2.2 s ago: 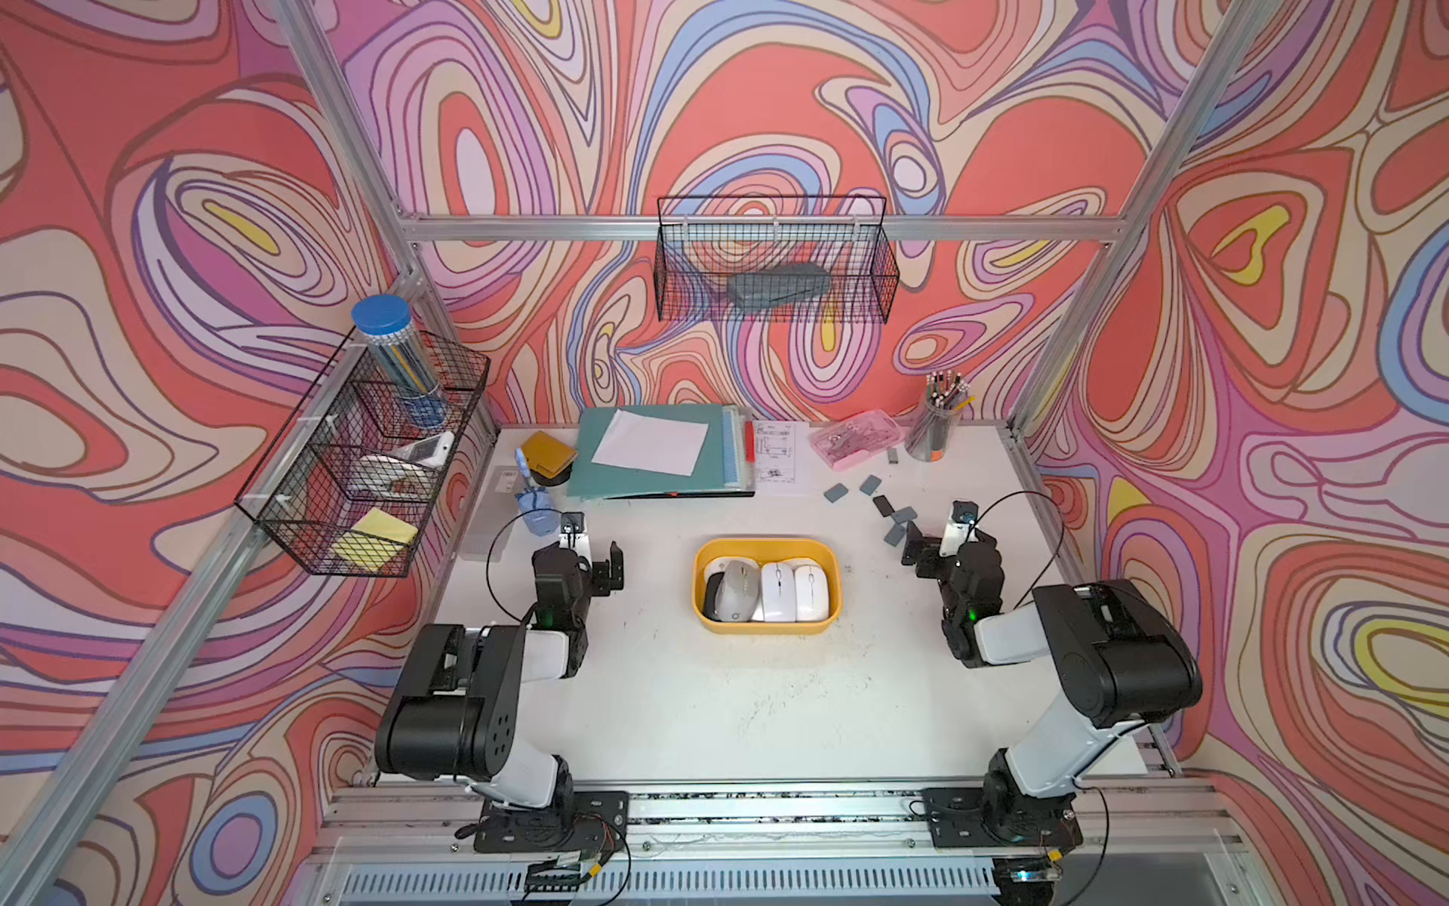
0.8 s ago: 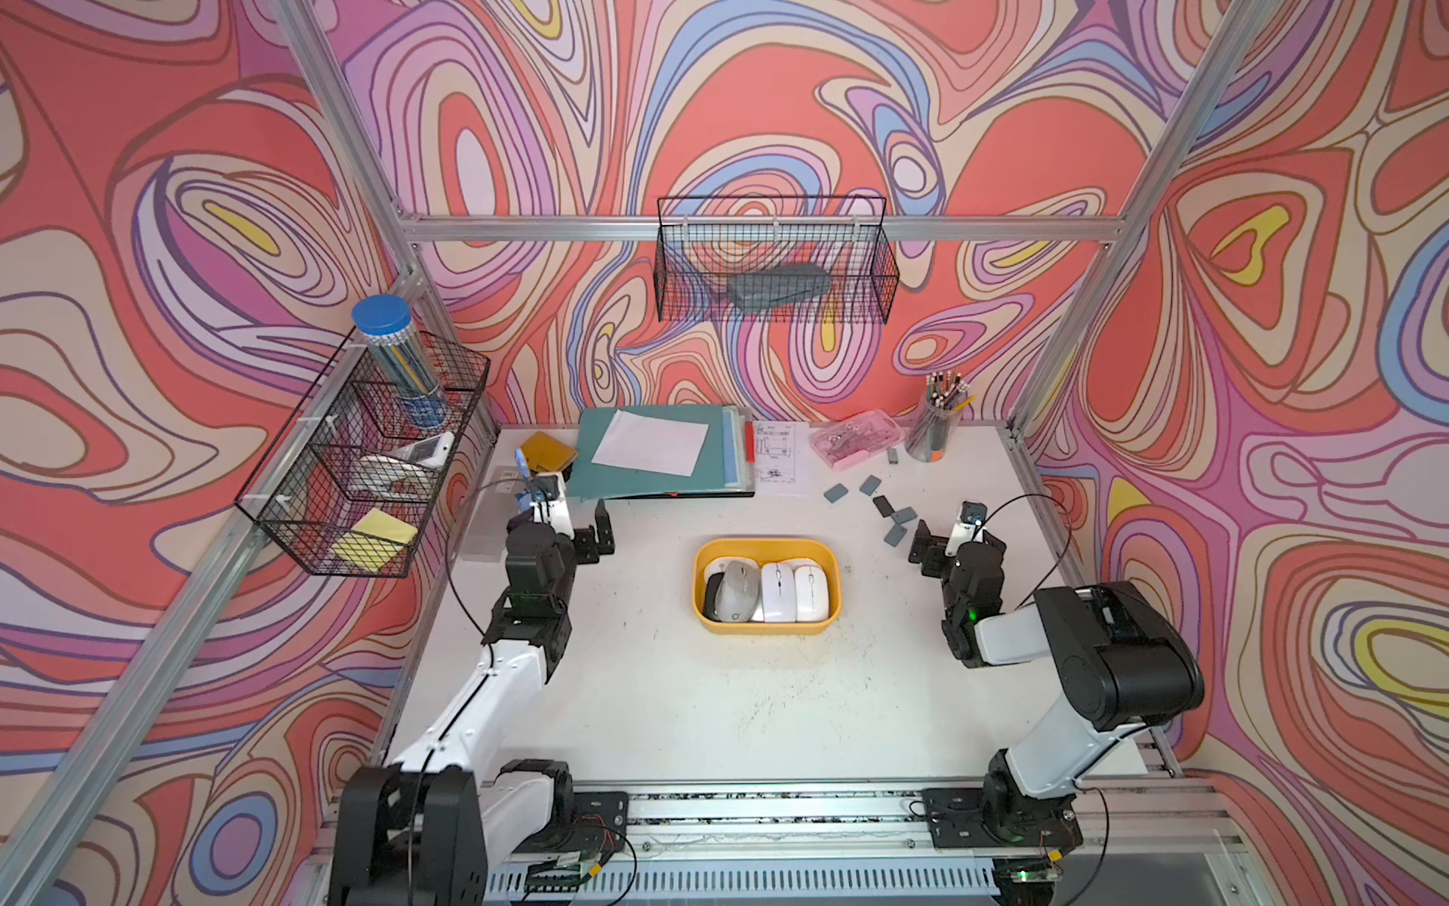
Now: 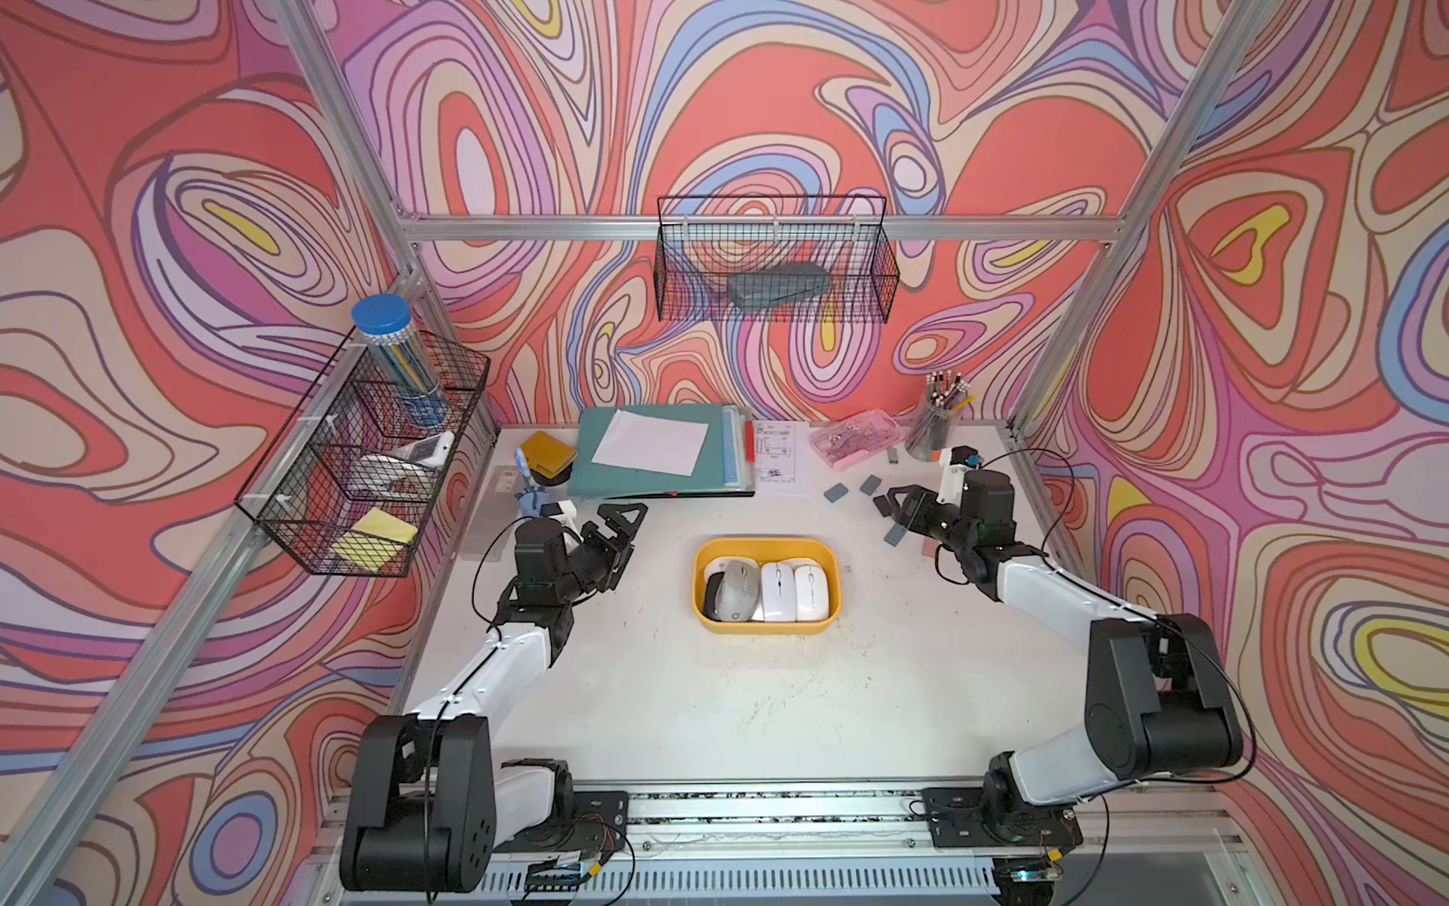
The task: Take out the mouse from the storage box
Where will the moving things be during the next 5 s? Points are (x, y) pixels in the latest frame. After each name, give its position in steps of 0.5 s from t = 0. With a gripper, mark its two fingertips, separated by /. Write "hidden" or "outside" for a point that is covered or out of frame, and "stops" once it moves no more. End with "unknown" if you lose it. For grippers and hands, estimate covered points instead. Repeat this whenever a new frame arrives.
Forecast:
robot's left gripper: (632, 547)/(645, 508) (680, 568)/(707, 531) (564, 595)/(614, 569) (652, 557)/(688, 563) (703, 583)/(748, 612) (716, 586)/(765, 612) (714, 585)/(761, 604) (711, 589)/(752, 603) (717, 588)/(746, 598) (688, 563)/(723, 569) (628, 593)/(662, 592)

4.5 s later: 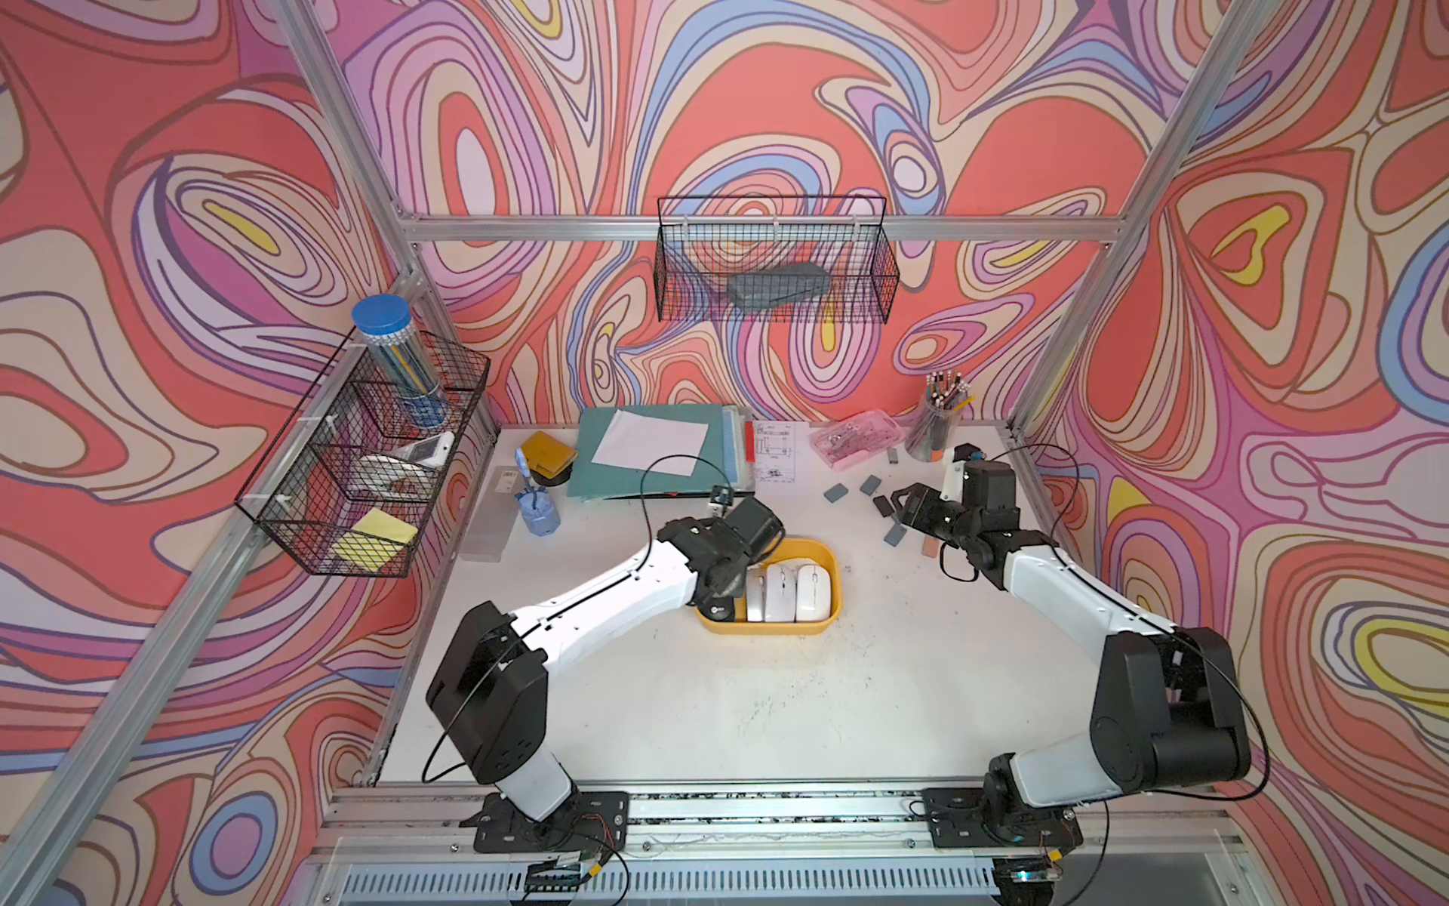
robot's left gripper: (688, 563)/(723, 569) (628, 593)/(662, 592) (622, 610)/(658, 607) (605, 616)/(657, 611) (580, 578)/(641, 566) (585, 576)/(646, 564) stops
robot's right gripper: (894, 496)/(918, 506) (892, 497)/(915, 506) (892, 497)/(915, 506) (856, 500)/(881, 507) (766, 564)/(795, 564) (710, 597)/(743, 589) (702, 606)/(738, 596) (704, 604)/(730, 596) (717, 595)/(737, 589) (732, 583)/(761, 574) (733, 579)/(767, 569)

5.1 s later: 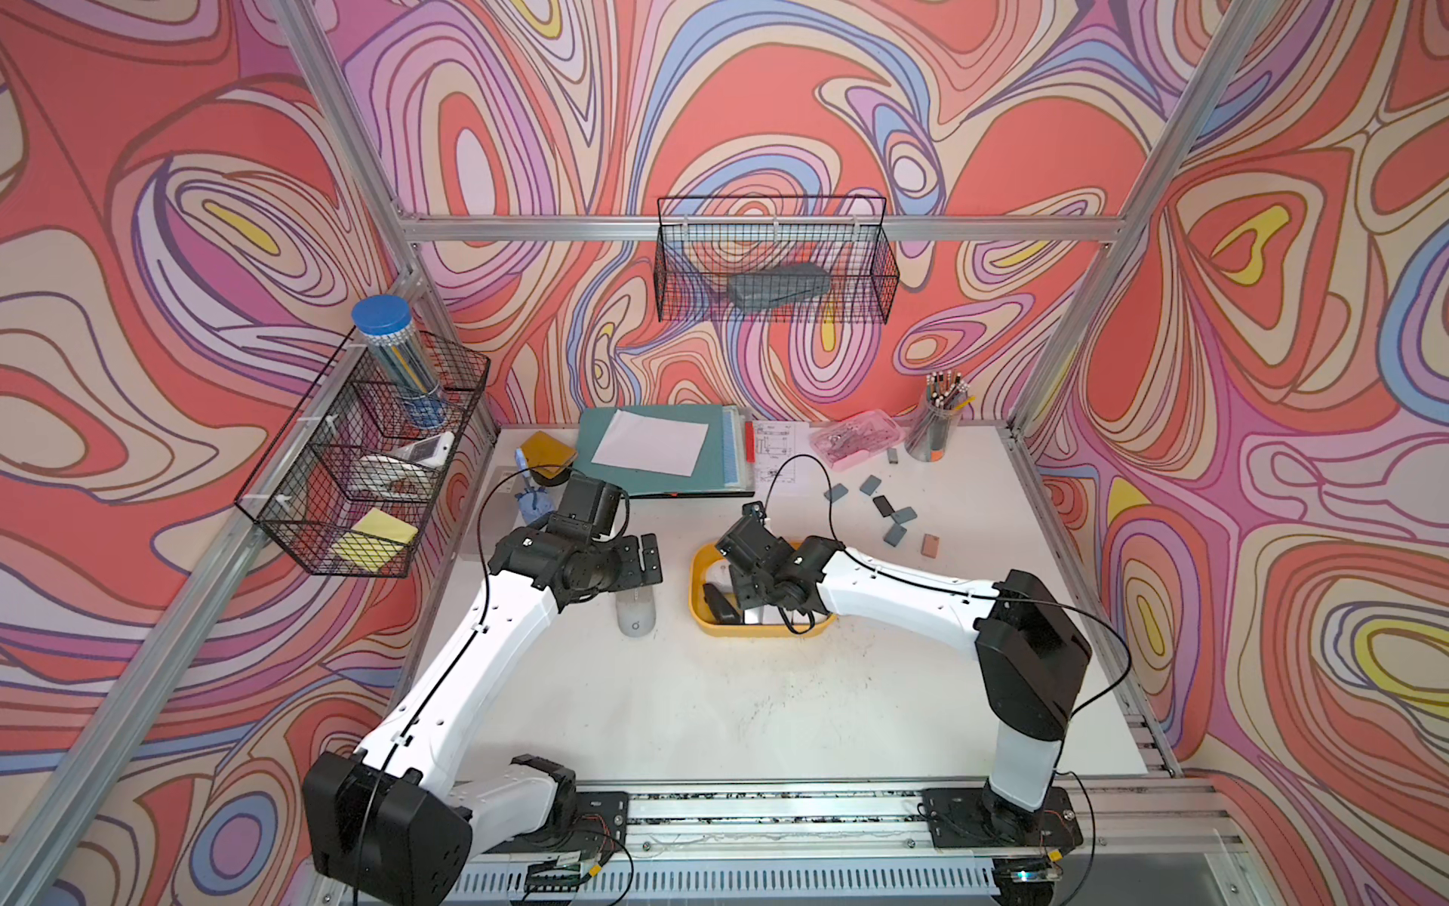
robot's left gripper: (596, 575)/(656, 563) (598, 575)/(657, 563) (598, 576)/(657, 564) (599, 576)/(657, 563) (600, 576)/(659, 564) (602, 577)/(660, 564) (603, 577)/(661, 564) (603, 577)/(661, 564) (618, 577)/(666, 569) (694, 565)/(743, 590) (709, 578)/(749, 604)
robot's right gripper: (741, 581)/(776, 572) (769, 590)/(807, 590) (748, 592)/(779, 594) (734, 589)/(770, 588) (755, 581)/(793, 582) (734, 596)/(770, 599) (750, 594)/(767, 595) (727, 567)/(745, 565) (739, 571)/(770, 567) (838, 535)/(878, 541) (848, 546)/(889, 551)

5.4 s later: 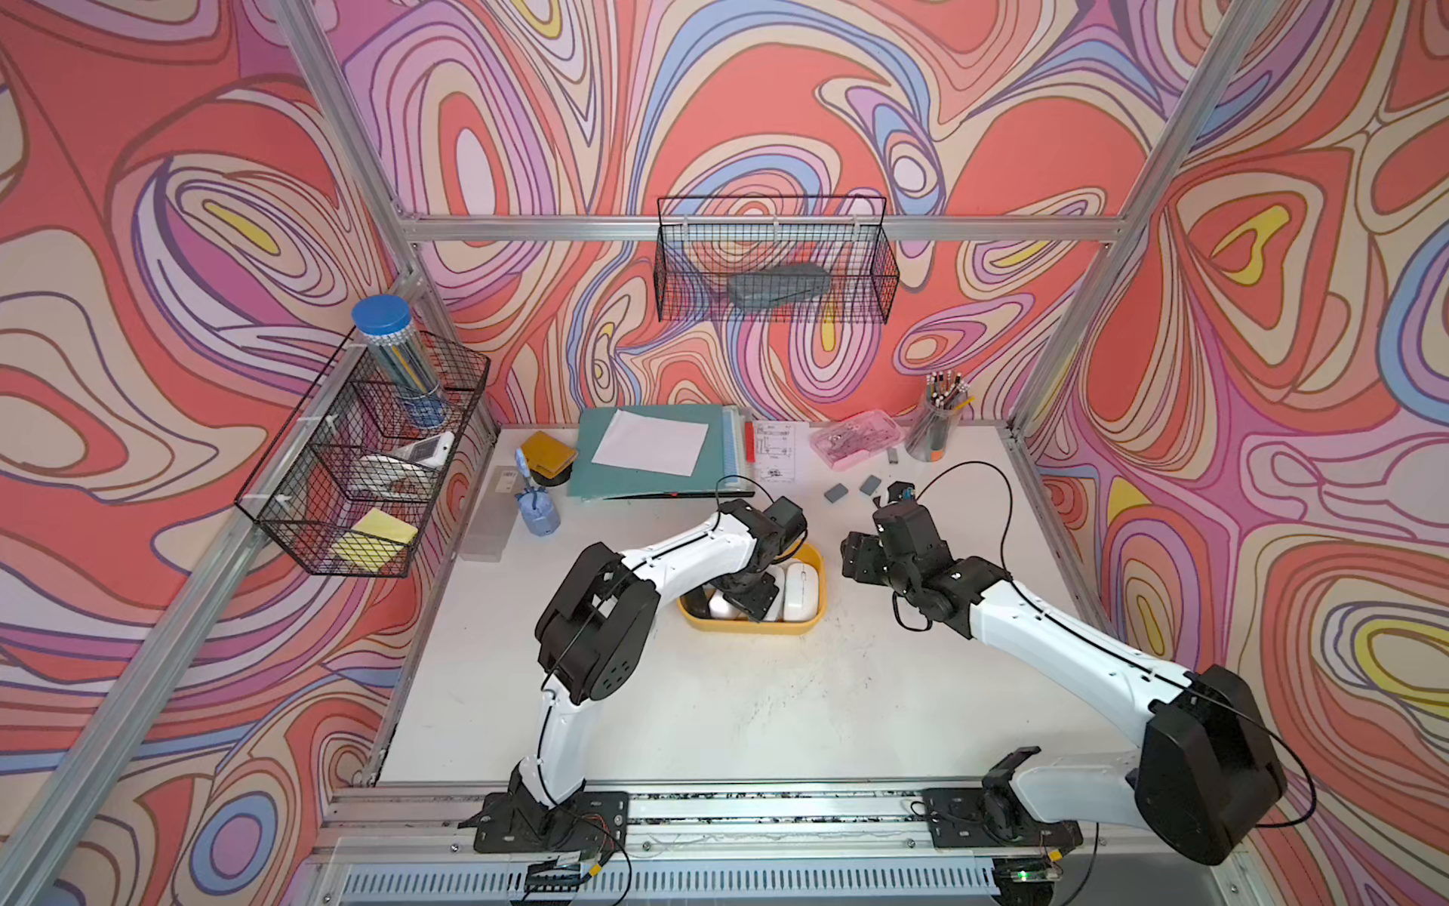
slim silver mouse: (729, 591) (731, 591) hidden hidden (698, 546) (659, 534) (664, 543) (658, 554) stops
robot's left gripper: (710, 583)/(751, 610) (718, 589)/(746, 608) (720, 579)/(746, 594) (716, 563)/(743, 579) (671, 534)/(701, 543) (652, 543)/(681, 544) (657, 544)/(685, 544) (649, 559)/(677, 559) (640, 563)/(675, 564) (624, 555)/(671, 559) (604, 516)/(657, 510)
robot's right gripper: (845, 546)/(887, 552) (844, 549)/(886, 555) (844, 549)/(884, 554) (844, 547)/(884, 552) (844, 547)/(884, 552) (843, 547)/(883, 552) (842, 547)/(881, 552) (842, 549)/(881, 553) (841, 547)/(880, 552) (821, 549)/(859, 552) (723, 577)/(756, 571)

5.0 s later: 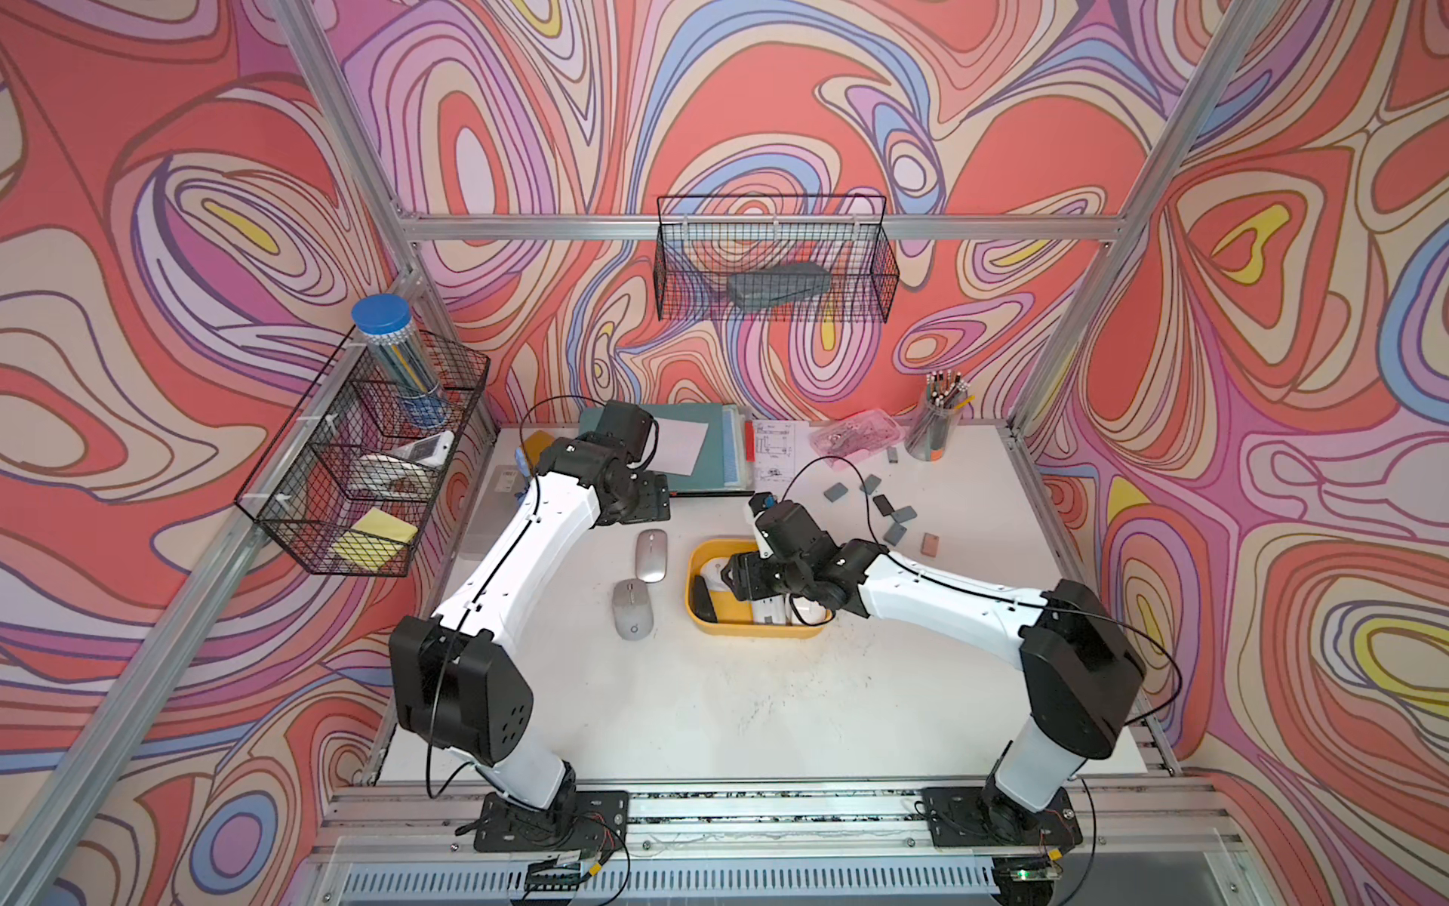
black mouse: (702, 598) (702, 598) (707, 597) (725, 586) (752, 569) (754, 577) stops
robot's left gripper: (604, 514)/(657, 508) (611, 521)/(663, 514) (612, 519)/(664, 511) (614, 518)/(665, 510) (614, 516)/(665, 508) (626, 523)/(675, 514) (658, 535)/(704, 526) (700, 583)/(746, 568) (730, 596)/(773, 571) stops
robot's right gripper: (726, 575)/(758, 569) (705, 597)/(735, 592) (699, 600)/(722, 596) (708, 596)/(722, 594) (741, 567)/(755, 565) (748, 574)/(761, 575) (766, 570)/(793, 570) (779, 547)/(814, 546) (817, 542)/(862, 541) stops

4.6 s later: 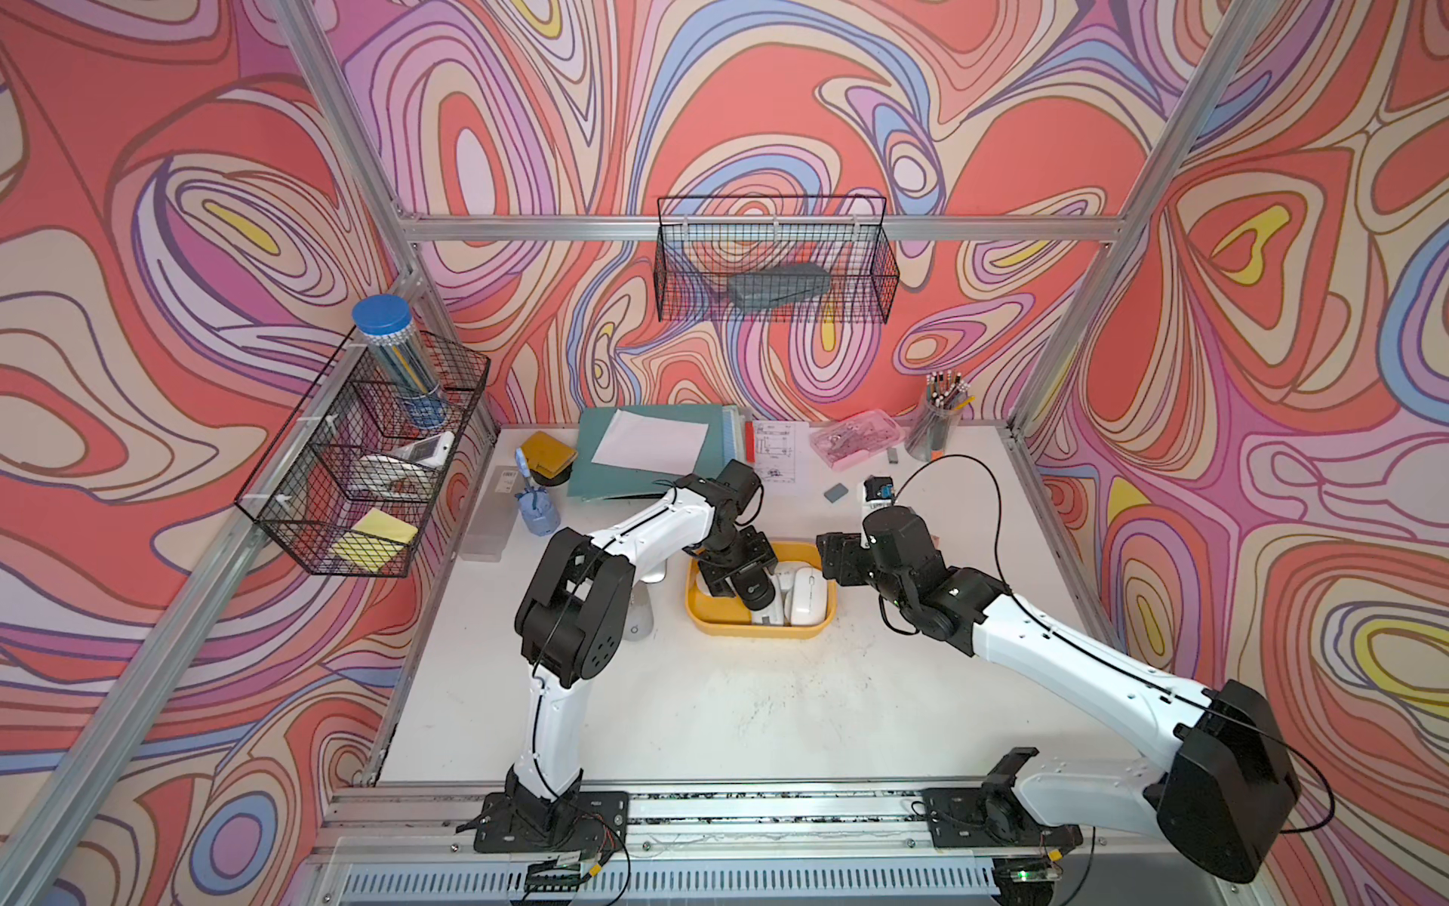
black mouse: (752, 584) (752, 584) (723, 577) (647, 572) (586, 595) (583, 630) (590, 642) stops
robot's left gripper: (735, 594)/(772, 574) (741, 593)/(770, 576) (721, 575)/(754, 564) (611, 563)/(644, 550) (568, 600)/(601, 586) (566, 641)/(600, 626) (576, 653)/(609, 637) (574, 649)/(621, 632) (575, 570)/(629, 560) (602, 553)/(651, 545) (612, 548)/(659, 538)
robot's right gripper: (820, 540)/(865, 538) (821, 540)/(865, 539) (820, 542)/(863, 540) (818, 543)/(860, 541) (817, 544)/(858, 541) (816, 545)/(856, 542) (815, 544)/(856, 542) (814, 546)/(855, 543) (790, 560)/(826, 556) (733, 572)/(770, 565) (749, 592)/(786, 586)

